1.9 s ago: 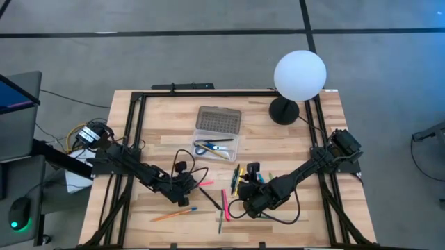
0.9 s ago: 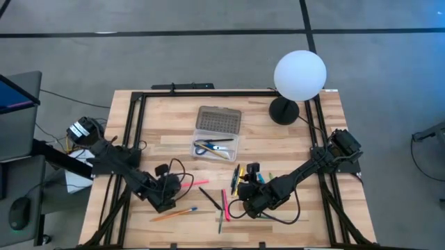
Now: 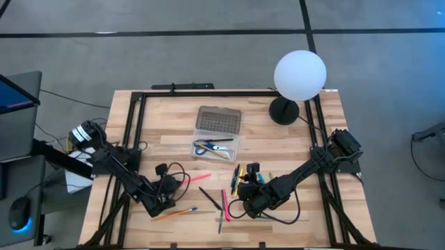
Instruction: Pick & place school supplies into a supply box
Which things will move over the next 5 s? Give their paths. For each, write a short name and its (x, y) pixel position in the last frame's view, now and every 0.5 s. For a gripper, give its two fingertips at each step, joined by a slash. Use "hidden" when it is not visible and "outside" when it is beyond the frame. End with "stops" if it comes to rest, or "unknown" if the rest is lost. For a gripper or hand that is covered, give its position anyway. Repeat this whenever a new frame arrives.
thin pink pen: (195, 179) (198, 178) (198, 180) (199, 180) (198, 179) (196, 178) (196, 176) (198, 174) (199, 175) (200, 176) (203, 174)
robot's left gripper: (180, 181)/(180, 182) (183, 182)/(183, 182) (183, 184)/(183, 184) (184, 183)/(185, 185) (187, 182)/(187, 183) (186, 185)/(186, 185) (188, 175)/(188, 176) (188, 172)/(189, 178) (189, 179)/(189, 179) (194, 185)/(194, 185) (195, 173)/(195, 173)

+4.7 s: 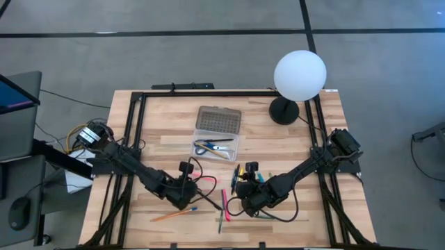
thin pink pen: (201, 177) (204, 172) (207, 168) (207, 168) (207, 168) (208, 169) (213, 173) (214, 175) (217, 174) (222, 164) (214, 143)
robot's left gripper: (196, 183)/(196, 183) (195, 170)/(195, 171) (192, 165)/(192, 167) (192, 165)/(192, 167) (193, 165)/(193, 168) (193, 165)/(193, 168) (193, 166)/(194, 168) (193, 168)/(193, 171) (193, 168)/(193, 170) (188, 165)/(189, 167) (187, 173)/(187, 175)
robot's right gripper: (238, 181)/(238, 176) (233, 182)/(234, 177) (221, 177)/(221, 172) (218, 174)/(218, 169) (217, 173)/(218, 168) (217, 175)/(218, 170) (220, 175)/(220, 175) (223, 176)/(223, 176) (224, 178)/(224, 178) (226, 164)/(226, 164) (225, 148)/(225, 147)

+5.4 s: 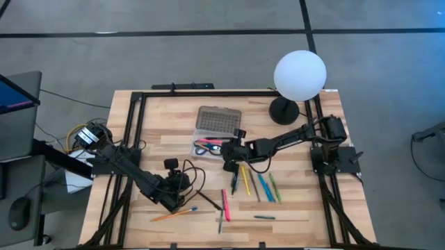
robot's left gripper: (187, 174)/(187, 177) (187, 193)/(187, 195) (191, 208)/(191, 210) (194, 206)/(194, 211) (195, 206)/(195, 212) (194, 206)/(194, 207) (194, 203)/(194, 203) (207, 174)/(207, 175) (218, 140)/(218, 141) (231, 134)/(231, 135) (231, 132)/(232, 133)
robot's right gripper: (224, 150)/(226, 144) (232, 153)/(233, 147) (238, 157)/(240, 152) stops

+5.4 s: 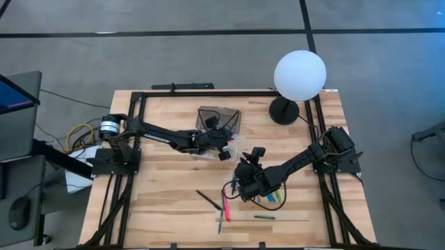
light green pen: (275, 188) (275, 188) (275, 188) (275, 188) (275, 188) (275, 188) (275, 188) (275, 188) (274, 188) (278, 177) (271, 167)
robot's left gripper: (232, 133)/(232, 134) (232, 137)/(233, 139) (229, 136)/(231, 143) (213, 147)/(214, 154) (203, 159)/(204, 166) (204, 165)/(204, 172) (204, 165)/(204, 173) (203, 167)/(204, 174) (203, 169)/(204, 177) (203, 168)/(204, 175) (194, 156)/(196, 163)
robot's right gripper: (241, 157)/(243, 153) (242, 158)/(244, 153) (243, 157)/(244, 153) (266, 165)/(270, 160) (273, 180)/(277, 176) (275, 186)/(279, 182) (274, 188)/(278, 184) (277, 189)/(280, 185) (277, 188)/(278, 188) (279, 177)/(279, 177) (269, 164)/(270, 163)

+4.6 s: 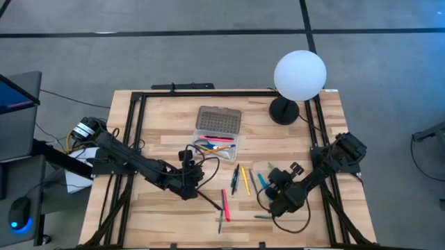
light green pen: (279, 174) (264, 161) (239, 146) (221, 139) stops
robot's left gripper: (203, 167)/(204, 174) (193, 156)/(195, 163) (190, 162)/(193, 169) (188, 166)/(191, 172) (189, 166)/(192, 172) (189, 166)/(192, 173) (203, 185)/(202, 193) (207, 191)/(204, 198) (213, 194)/(210, 201) (215, 198)/(212, 205) (210, 197)/(210, 199)
robot's right gripper: (279, 173)/(279, 173) (262, 158)/(263, 158) (231, 144)/(231, 144) (218, 141)/(218, 141) (217, 140)/(217, 138) (216, 141)/(217, 137) (221, 158)/(221, 153) (235, 165)/(236, 160) (253, 172)/(253, 167) stops

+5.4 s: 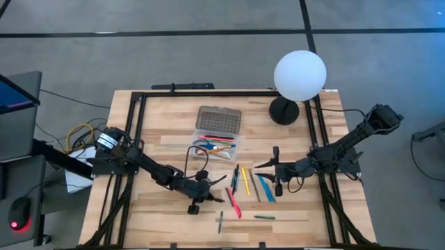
black pen: (210, 198) hidden hidden hidden hidden hidden hidden hidden (215, 140) stops
robot's left gripper: (209, 196)/(209, 197) (210, 193)/(209, 194) (210, 182)/(210, 183) (217, 163)/(217, 164) (219, 137)/(220, 138) (219, 134)/(220, 139) (218, 157)/(218, 163) (215, 174)/(214, 180) (212, 179)/(212, 185) stops
robot's right gripper: (255, 174)/(254, 168) (255, 174)/(255, 169) (255, 174)/(255, 169) (255, 174)/(255, 169) (256, 174)/(256, 169) (257, 174)/(257, 169) (260, 174)/(260, 169) (262, 182)/(263, 178) stops

